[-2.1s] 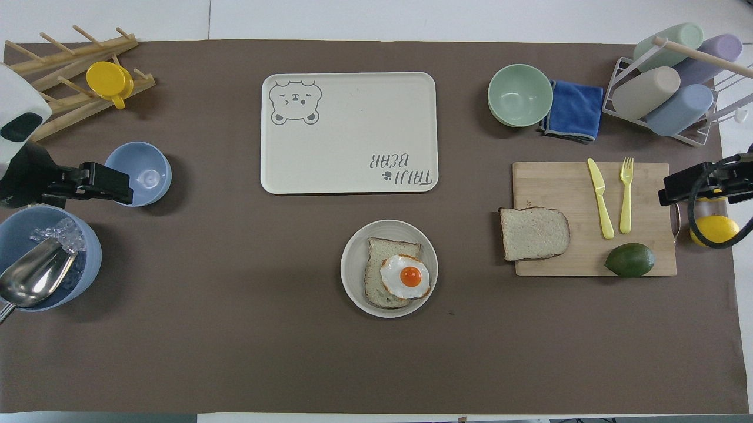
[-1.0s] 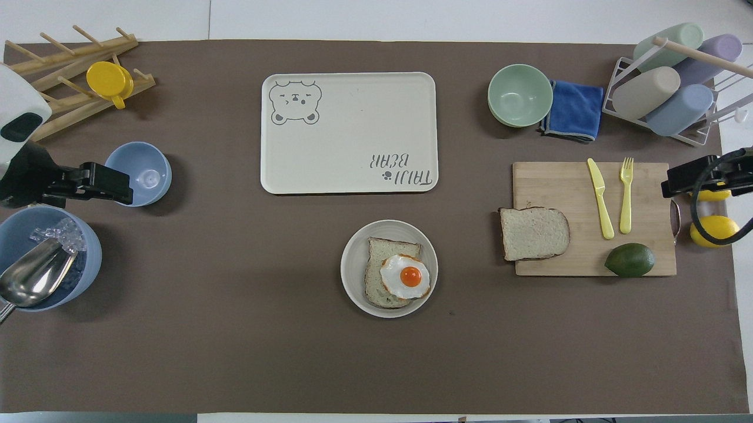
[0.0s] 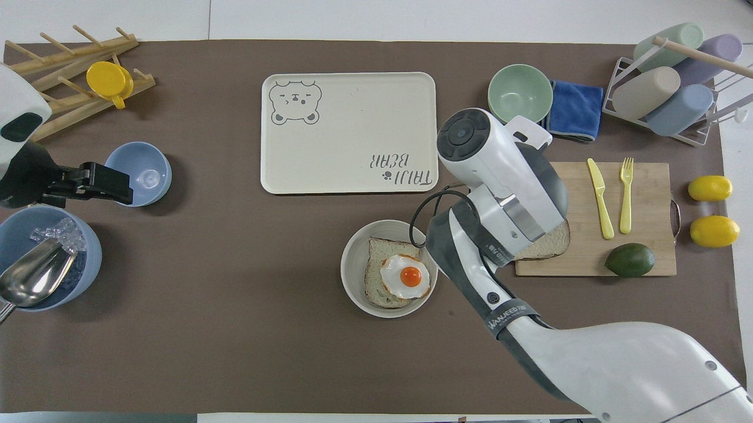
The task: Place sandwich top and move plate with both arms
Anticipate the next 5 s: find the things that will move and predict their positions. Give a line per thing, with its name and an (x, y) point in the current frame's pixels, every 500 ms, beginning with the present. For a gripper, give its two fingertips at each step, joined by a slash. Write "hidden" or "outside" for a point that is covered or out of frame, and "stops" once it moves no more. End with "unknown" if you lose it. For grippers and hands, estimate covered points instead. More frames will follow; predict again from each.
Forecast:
plain bread slice: (534, 233) (534, 233) (534, 233) (534, 233) (520, 233) (477, 246) (414, 255) (398, 263) (391, 266) (387, 267) hidden
robot's right gripper: (546, 193)/(499, 200) (526, 209)/(484, 213) (530, 223)/(488, 227) (527, 234)/(500, 237) (509, 234)/(503, 235) (478, 248)/(473, 248) (419, 256)/(415, 256) (405, 270)/(400, 270) (396, 273)/(392, 273) (388, 275)/(370, 275) (400, 264)/(354, 262)

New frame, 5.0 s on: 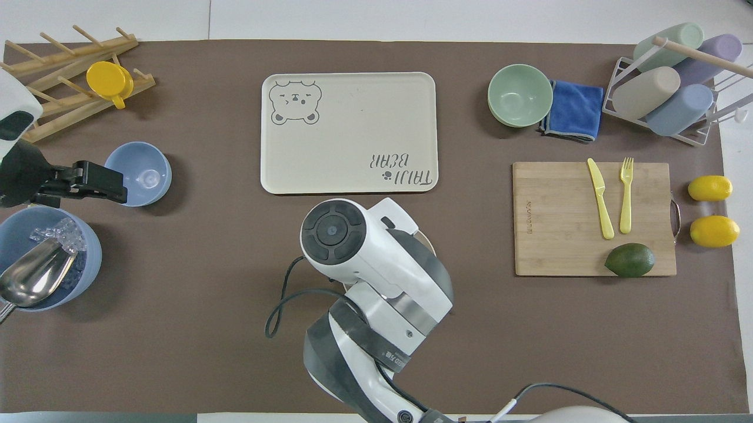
plain bread slice: hidden (387, 267) (387, 267) (387, 267) (387, 267) (387, 267) (387, 267) (384, 265) (386, 264) (384, 255) (366, 209)
round white plate: (389, 268) (389, 268) (389, 268) (389, 268) (389, 268) (389, 268) (389, 268) (386, 268) (388, 265) (385, 257) (367, 212)
bread slice with fried egg: hidden (395, 273) (395, 273) (395, 273) (395, 273) (395, 273) (395, 273) (392, 272) (394, 270) (392, 261) (376, 216)
robot's left gripper: (119, 194)/(55, 199) (158, 185)/(99, 195) (244, 203)/(194, 207) (312, 215)/(267, 217) (337, 238)/(298, 237) (341, 250)/(307, 250) (349, 257)/(316, 257) (342, 259)/(327, 259) (342, 262)/(340, 262) (337, 253)/(335, 253) (314, 212)/(313, 212)
robot's right gripper: (396, 268)/(353, 266) (492, 222)/(436, 218) (616, 189)/(558, 177) (691, 194)/(630, 187) (723, 191)/(662, 185) (726, 175)/(664, 171) stops

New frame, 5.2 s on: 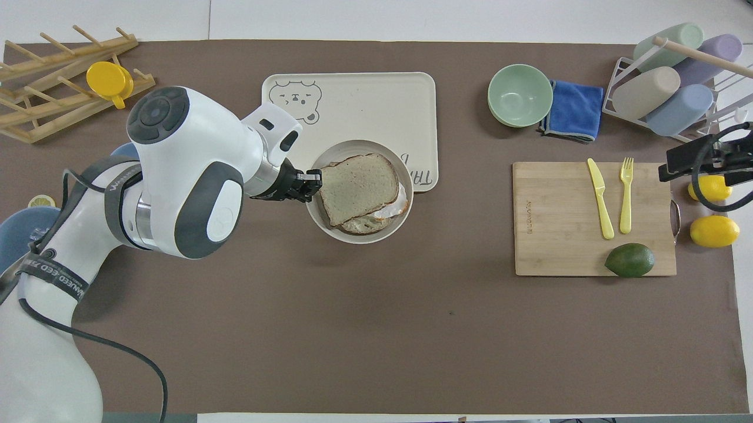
plain bread slice: (358, 188) (352, 159) (345, 136) (344, 130) (340, 125) stops
round white plate: (359, 192) (356, 164) (349, 141) (347, 133) stops
bread slice with fried egg: (368, 196) (364, 170) (356, 146) (354, 138) (351, 133) stops
robot's left gripper: (307, 193)/(305, 193) (302, 164)/(301, 165) (299, 148)/(297, 149) (299, 138)/(298, 138) (298, 137)/(296, 138) (302, 137)/(291, 141) (309, 133)/(272, 145) (293, 122)/(255, 136) (222, 111)/(173, 124) (155, 140)/(95, 146) (116, 184)/(53, 188)

